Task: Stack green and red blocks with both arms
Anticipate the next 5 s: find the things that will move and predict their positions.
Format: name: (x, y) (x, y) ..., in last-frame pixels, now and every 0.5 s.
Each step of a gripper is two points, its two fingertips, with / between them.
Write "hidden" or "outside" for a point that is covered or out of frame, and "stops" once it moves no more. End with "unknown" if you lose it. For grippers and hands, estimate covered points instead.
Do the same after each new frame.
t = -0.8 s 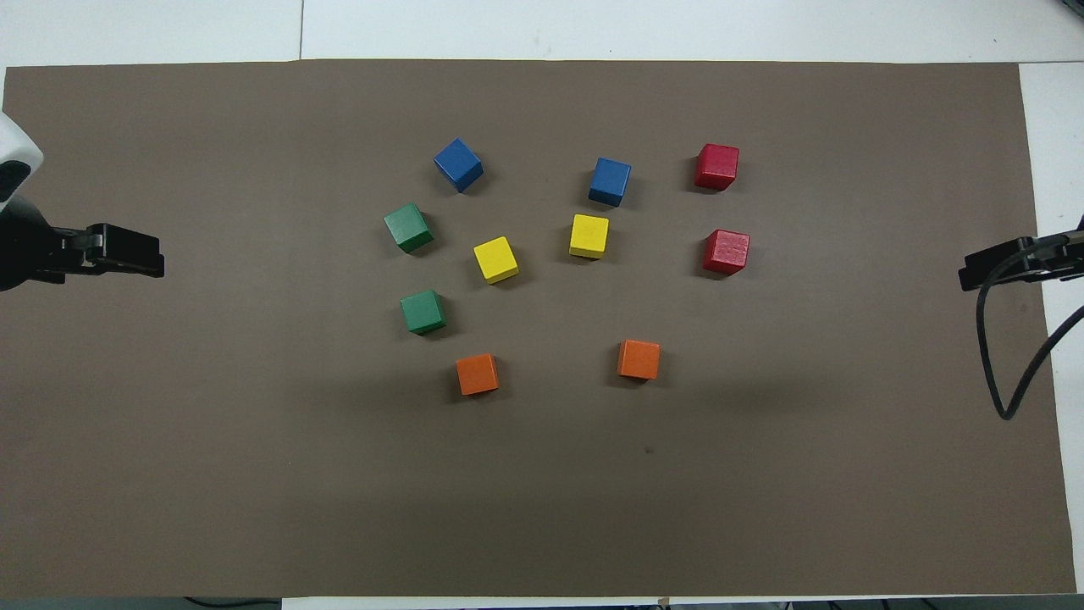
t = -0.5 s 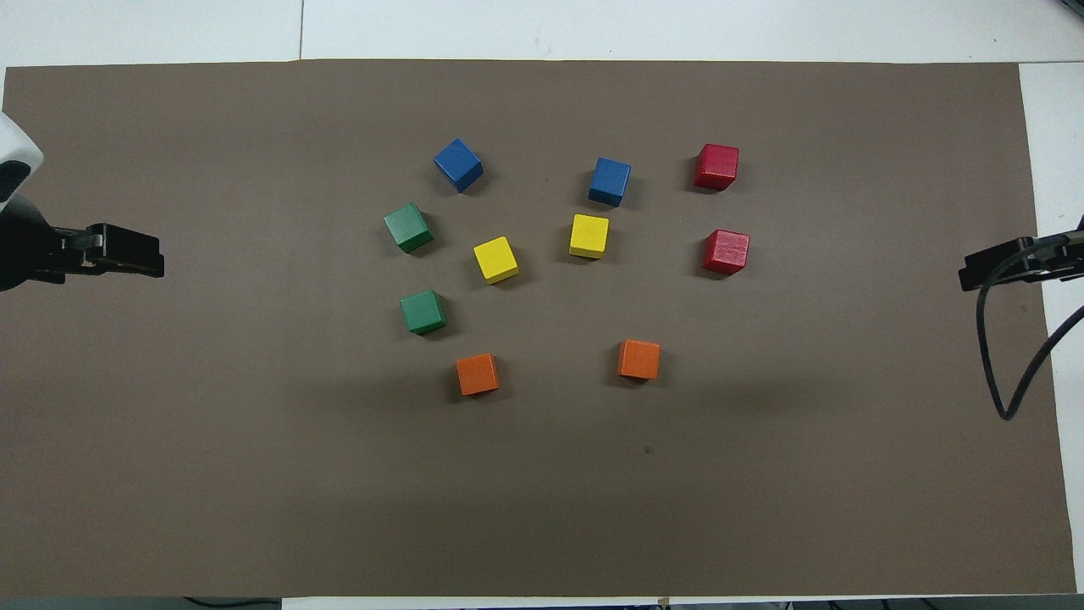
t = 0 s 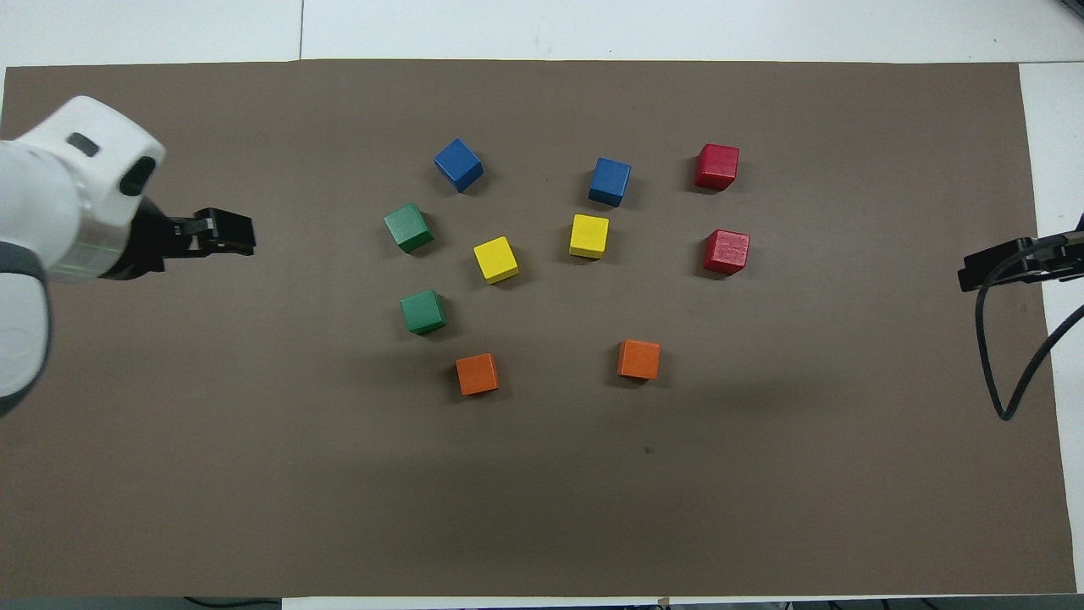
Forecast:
green block: (423, 312) (423, 312) (423, 312) (423, 312) (396, 304) (241, 265) (215, 268) stops
red block: (725, 251) (725, 251) (725, 251) (725, 251) (725, 251) (736, 251) (819, 253) (877, 264) stops
robot's left gripper: (242, 243)/(158, 259) (399, 267)/(334, 283) (436, 278)/(378, 295) (448, 287)/(393, 308) (440, 310)/(409, 324) (246, 264)/(210, 267) (234, 268)/(199, 269) (243, 263)/(184, 264) (358, 181)/(297, 211) (413, 182)/(362, 215) (426, 202)/(383, 233)
robot's right gripper: (1060, 271)/(968, 280) (943, 275)/(859, 271) (805, 256)/(739, 244) (776, 256)/(717, 239) (764, 265)/(707, 250) (750, 267)/(717, 260) (851, 266)/(815, 263) (890, 275)/(856, 275) (917, 254)/(854, 259) (844, 184)/(774, 180) (753, 147)/(692, 136)

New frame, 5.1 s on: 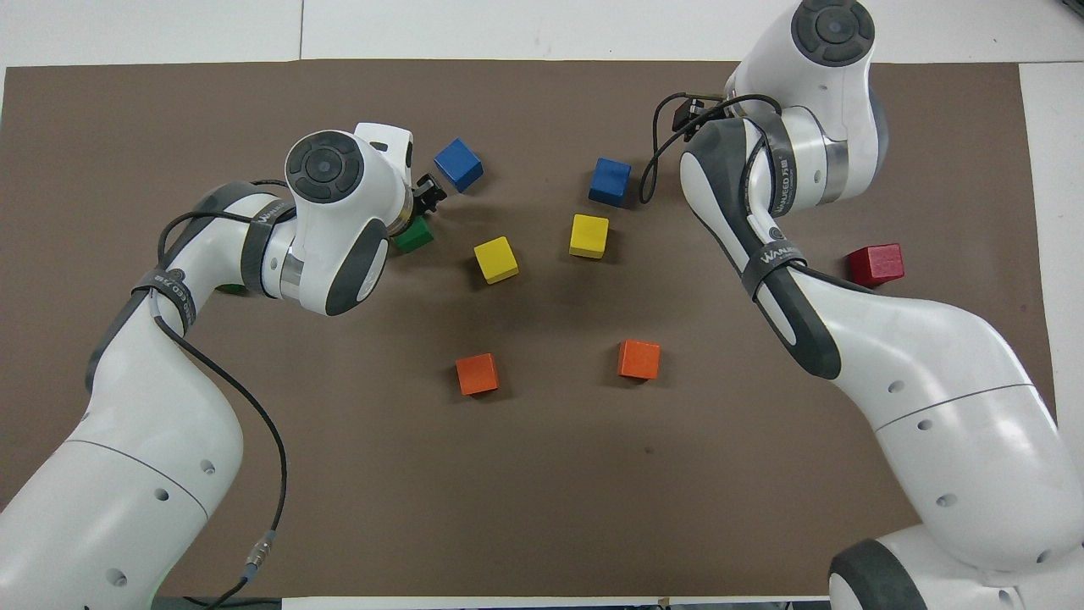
green block: (408, 227) (318, 237) (211, 250) (193, 258) stops
robot's left gripper: (427, 204)/(384, 235) (314, 217)/(276, 227) (204, 238)/(167, 235) (216, 247)/(180, 242) (212, 247)/(175, 242) (215, 248)/(152, 240) (103, 243)/(19, 238) (141, 261)/(52, 265) (126, 274)/(34, 280) stops
robot's right gripper: (750, 145)/(690, 134) (743, 149)/(686, 139) (730, 160)/(697, 154) (789, 161)/(752, 160) (905, 229)/(868, 233) (906, 242)/(870, 242) (904, 242)/(868, 242) (940, 237)/(875, 236) (1014, 237)/(931, 241) (1035, 272)/(949, 279) (1045, 275)/(956, 283)

